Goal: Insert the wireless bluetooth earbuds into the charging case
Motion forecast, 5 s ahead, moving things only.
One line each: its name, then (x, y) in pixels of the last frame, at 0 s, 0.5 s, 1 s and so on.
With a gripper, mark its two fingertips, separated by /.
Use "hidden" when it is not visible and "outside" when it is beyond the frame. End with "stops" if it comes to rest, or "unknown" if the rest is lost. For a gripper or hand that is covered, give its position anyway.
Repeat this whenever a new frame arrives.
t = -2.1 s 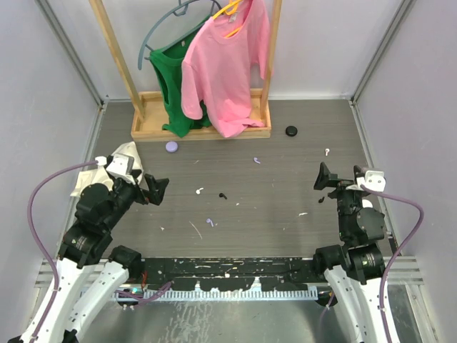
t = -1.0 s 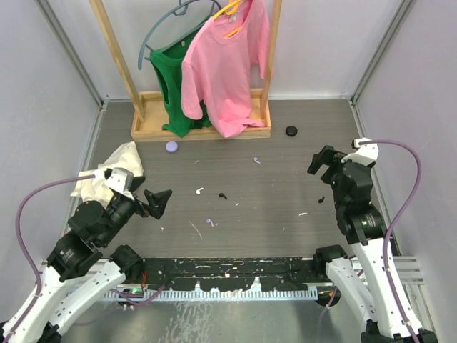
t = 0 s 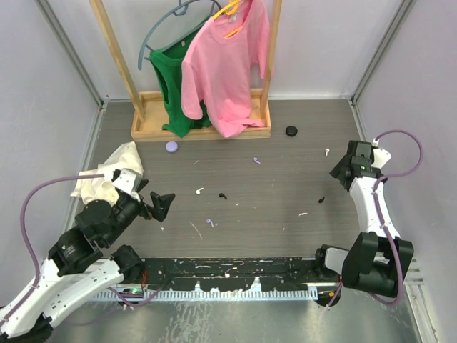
white charging case: hidden (366, 205) hidden hidden hidden (352, 193) (349, 191) (346, 189) hidden hidden hidden
robot's left gripper: (149, 180)/(175, 193) (144, 176)/(170, 184) (145, 175)/(172, 184) (146, 173)/(173, 182) (146, 173)/(172, 182) (146, 173)/(173, 182) (148, 174)/(174, 183) (161, 176)/(185, 185) (178, 187)/(199, 192) (192, 188)/(210, 191) (201, 187)/(216, 190)
robot's right gripper: (342, 178)/(363, 196) (355, 190)/(372, 209) (354, 193)/(369, 211) (346, 188)/(359, 203) (341, 188)/(356, 202) (344, 188)/(359, 202) (346, 188)/(356, 198) (324, 176)/(336, 184) (286, 173)/(300, 175) (256, 180)/(269, 174) (234, 191)/(241, 177)

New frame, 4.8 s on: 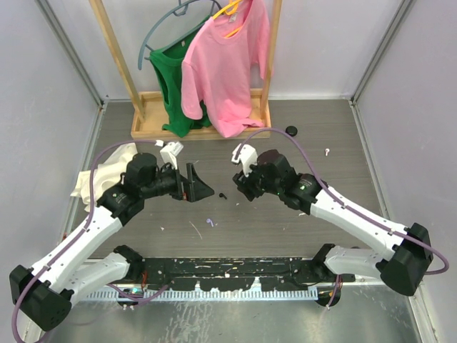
white charging case: hidden (225, 189) (223, 191) (223, 193) (221, 191) (219, 189) (219, 186) (221, 184) (221, 184) (221, 183) (233, 171)
robot's left gripper: (197, 188)/(214, 191) (210, 189)/(220, 189) (219, 189)/(224, 188) (223, 193)/(226, 194) (217, 192)/(220, 196) (214, 186)/(216, 192) (218, 178)/(220, 184) (219, 178)/(221, 182) (219, 177)/(220, 182) (219, 178)/(220, 184) (216, 180)/(220, 196)
robot's right gripper: (239, 188)/(248, 176) (226, 193)/(230, 178) (221, 195)/(224, 178) (223, 197)/(226, 180) (228, 197)/(238, 173) (228, 183)/(248, 168) (221, 178)/(240, 177) (222, 175)/(234, 181) (219, 176)/(226, 182) (221, 178)/(225, 182) (235, 166)/(239, 169)

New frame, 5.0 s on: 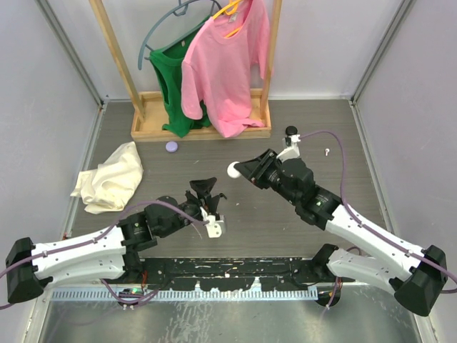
white charging case: (234, 170) (240, 167) (236, 177) (229, 186) (226, 188) (224, 188) (223, 191) (222, 191) stops
robot's left gripper: (216, 179)/(220, 196) (214, 182)/(225, 205) (212, 182)/(224, 199) (218, 177)/(223, 194) (223, 183)/(224, 193) (224, 187)/(224, 195) (225, 192)/(225, 196) (223, 191)/(223, 196) stops
robot's right gripper: (236, 165)/(240, 168) (240, 163)/(245, 162) (235, 174)/(239, 170) (229, 186)/(231, 180) (225, 188)/(226, 182) (224, 189)/(224, 182) (223, 192)/(223, 186) (226, 194)/(227, 173) (224, 199)/(226, 177) (222, 195)/(225, 175) (223, 194)/(227, 174)

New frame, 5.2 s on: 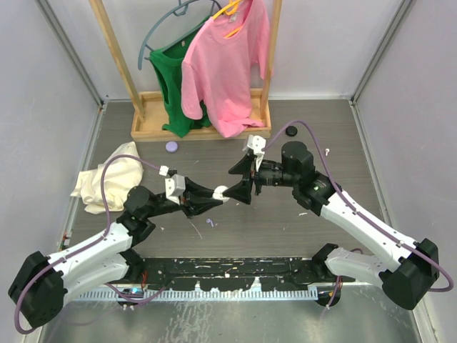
white charging case: (221, 194) (220, 195) (216, 193) (211, 190) stops
robot's left gripper: (221, 195)/(222, 201) (221, 196)/(222, 202) (211, 192)/(213, 196) stops
robot's right gripper: (224, 192)/(229, 171) (224, 186)/(232, 166) (234, 172)/(251, 158) (247, 172)/(262, 166) (251, 162)/(261, 160) (252, 161)/(258, 160) (256, 164)/(258, 164) (260, 185)/(262, 185) (263, 201)/(266, 200) (262, 192)/(271, 191) (294, 174)/(308, 174)

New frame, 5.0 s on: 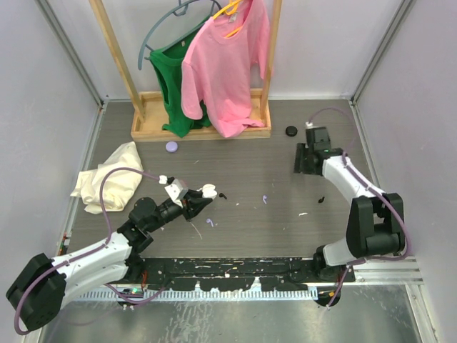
white earbud: hidden hidden (327, 152) (326, 152) (320, 158) (303, 178) (285, 199) stops
robot's right gripper: (298, 170)/(312, 171) (322, 146)/(334, 150) (320, 149)/(330, 152) (323, 150)/(329, 152) (322, 152)/(326, 154) (297, 177)/(301, 179) (283, 195)/(287, 196) (277, 201)/(287, 203) (275, 206)/(285, 208) (279, 195)/(290, 196) (278, 199)/(288, 199)

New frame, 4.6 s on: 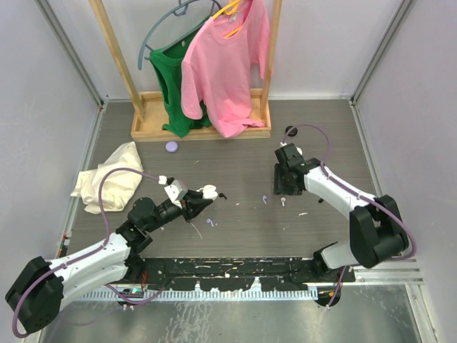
white earbud: (283, 202) (283, 202) (283, 202) (282, 197) (268, 193) hidden hidden hidden hidden (211, 197) (209, 194)
robot's right gripper: (278, 194)/(289, 194) (279, 200)/(287, 199) (280, 201)/(287, 200) (280, 197)/(285, 196) (263, 188)/(267, 187) (233, 188)/(237, 186) (216, 195)/(220, 192) (214, 193)/(217, 190) (211, 195)/(215, 192) (211, 197)/(218, 192) (216, 194)/(229, 187)

